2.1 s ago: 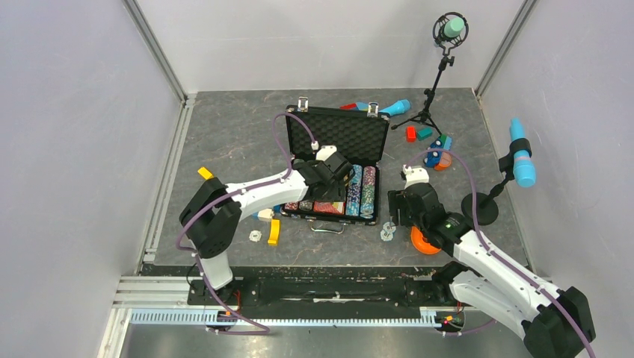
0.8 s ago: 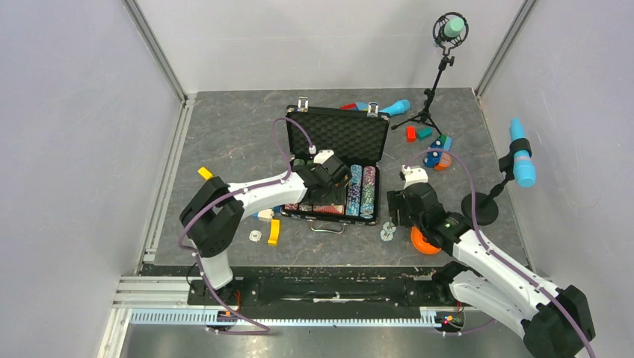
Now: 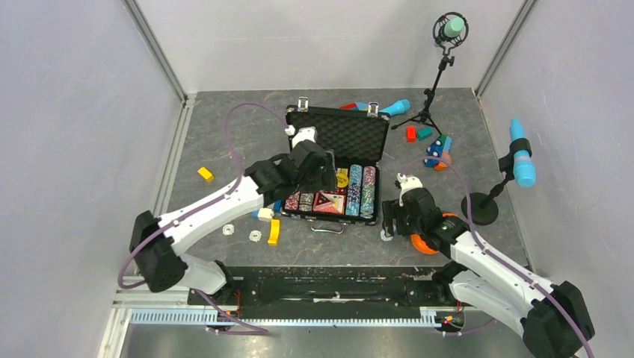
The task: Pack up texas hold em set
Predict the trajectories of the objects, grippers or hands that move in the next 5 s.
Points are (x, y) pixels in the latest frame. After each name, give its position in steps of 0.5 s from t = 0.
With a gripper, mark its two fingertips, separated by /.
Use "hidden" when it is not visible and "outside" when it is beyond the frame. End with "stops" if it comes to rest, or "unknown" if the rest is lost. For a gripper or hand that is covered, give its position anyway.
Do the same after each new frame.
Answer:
blue-white poker chip: (389, 227) (389, 227) (389, 227) (389, 227) hidden hidden hidden hidden (359, 214) (345, 221) (343, 219)
robot's left gripper: (307, 183)/(335, 181) (276, 200)/(304, 197) (260, 210)/(288, 205) (260, 212)/(288, 208) (261, 214)/(288, 209) (260, 213)/(288, 209) (263, 213)/(291, 209) (283, 210)/(308, 205) (312, 209)/(331, 202) (329, 213)/(345, 207) (335, 215)/(346, 211)
robot's right gripper: (383, 225)/(406, 220) (385, 225)/(407, 221) (385, 225)/(406, 222) (383, 227)/(403, 223) (382, 229)/(400, 226) (382, 227)/(395, 225) (384, 224)/(395, 222) (381, 214)/(392, 211) (358, 216)/(366, 210) (342, 225)/(348, 216) (340, 221)/(346, 212)

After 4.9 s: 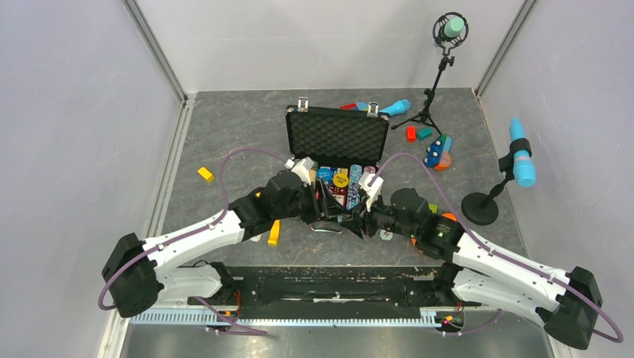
blue-white poker chip: (343, 220) (343, 219) (343, 219) (342, 218) (337, 214) (337, 211) (337, 206) hidden hidden hidden hidden
robot's left gripper: (334, 215)/(347, 211) (339, 214)/(344, 213) (342, 213)/(342, 213) (342, 212)/(342, 212) (338, 207)/(338, 207) (337, 208)/(337, 208) (331, 205)/(339, 213) (296, 197)/(319, 199) (276, 207)/(303, 206) stops
robot's right gripper: (341, 222)/(346, 213) (340, 221)/(346, 212) (340, 221)/(345, 211) (340, 219)/(353, 201) (340, 212)/(349, 200) (340, 208)/(341, 207) (341, 207)/(341, 206) (360, 198)/(360, 197) (370, 206)/(371, 206) stops

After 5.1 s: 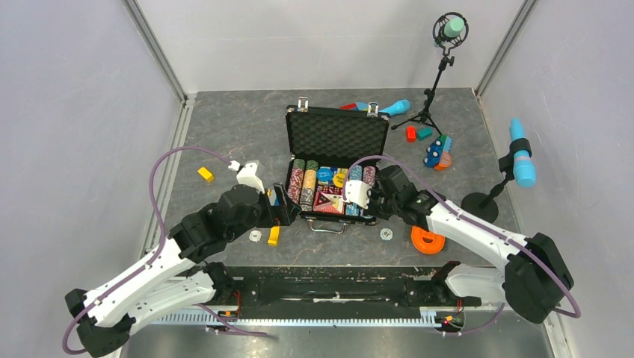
blue-white poker chip: (386, 234) (386, 234) (386, 234) (386, 234) (386, 234) (386, 234) (386, 234) (386, 234) hidden hidden (369, 223)
robot's right gripper: (368, 206)/(368, 206) (370, 210)/(370, 210) (367, 211)/(367, 211) (369, 214)/(370, 209) (370, 202)/(372, 196) (375, 203)/(383, 197) (380, 217)/(397, 211) (381, 232)/(399, 227) (379, 237)/(394, 232) (381, 235)/(390, 232) (375, 228)/(384, 224)

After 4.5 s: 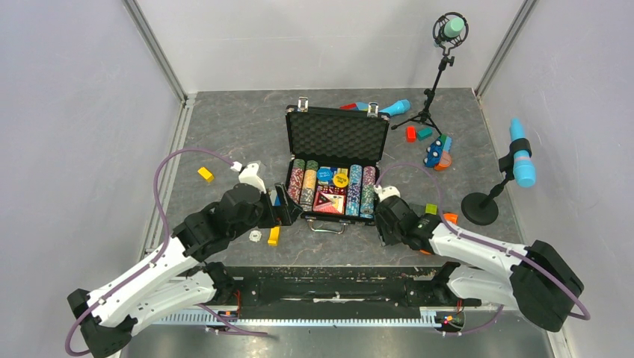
blue-white poker chip: hidden (369, 223) (352, 222) (340, 219) (334, 218) (331, 217) (337, 196) (340, 189) stops
robot's left gripper: (276, 210)/(301, 208) (284, 210)/(309, 208) (306, 213)/(325, 209) (318, 212)/(332, 209) (322, 212)/(333, 209) (325, 211)/(332, 209) (327, 210)/(330, 210) (318, 212)/(327, 210) (320, 196)/(341, 192) (327, 189)/(348, 186) (329, 187)/(346, 184)
robot's right gripper: (381, 235)/(391, 232) (373, 227)/(382, 223) (350, 226)/(356, 218) (337, 225)/(342, 216) (333, 222)/(338, 213) (330, 220)/(334, 211) (329, 217)/(331, 212) (339, 203)/(348, 195) (360, 202)/(372, 196) (383, 202)/(396, 198) (385, 205)/(399, 200)

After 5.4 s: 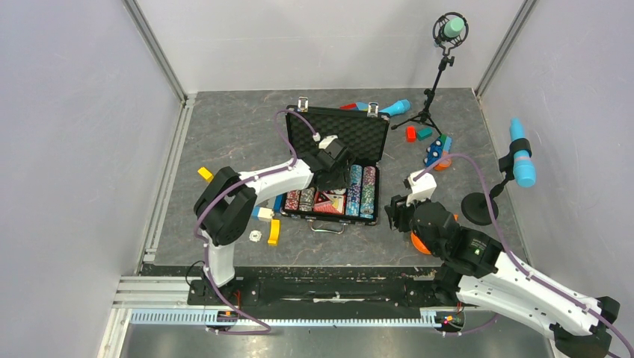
robot's right gripper: (385, 206)/(399, 201) (385, 206)/(399, 201) (385, 206)/(399, 202) (385, 206)/(399, 202) (385, 207)/(399, 202) (385, 207)/(399, 202) (385, 207)/(399, 202) (385, 207)/(399, 202) (378, 206)/(393, 201) (358, 199)/(373, 195) (349, 189)/(360, 186)

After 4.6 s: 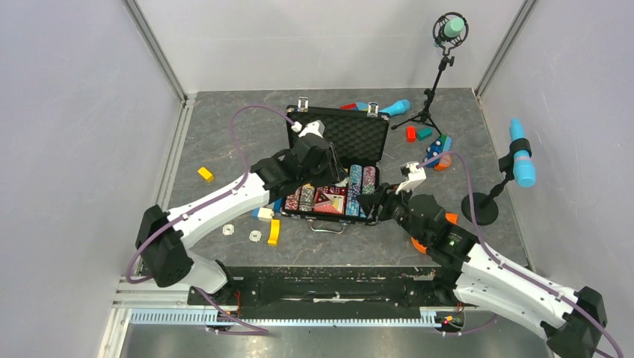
robot's left gripper: (335, 177)/(346, 175) (334, 178)/(345, 175) (336, 180)/(347, 177) (336, 180)/(347, 177) (337, 182)/(347, 179) (337, 182)/(347, 179) (337, 182)/(347, 179) (308, 170)/(329, 159) (275, 188)/(299, 181) (256, 201)/(283, 197) (248, 204)/(276, 201)
robot's right gripper: (357, 195)/(371, 192) (348, 189)/(359, 186) (345, 189)/(353, 187) (344, 188)/(351, 186) (343, 187)/(348, 186) (343, 185)/(346, 184) (344, 185)/(344, 185) (354, 183)/(354, 183) (360, 189)/(360, 189) (365, 206)/(366, 206) (369, 208)/(369, 208)

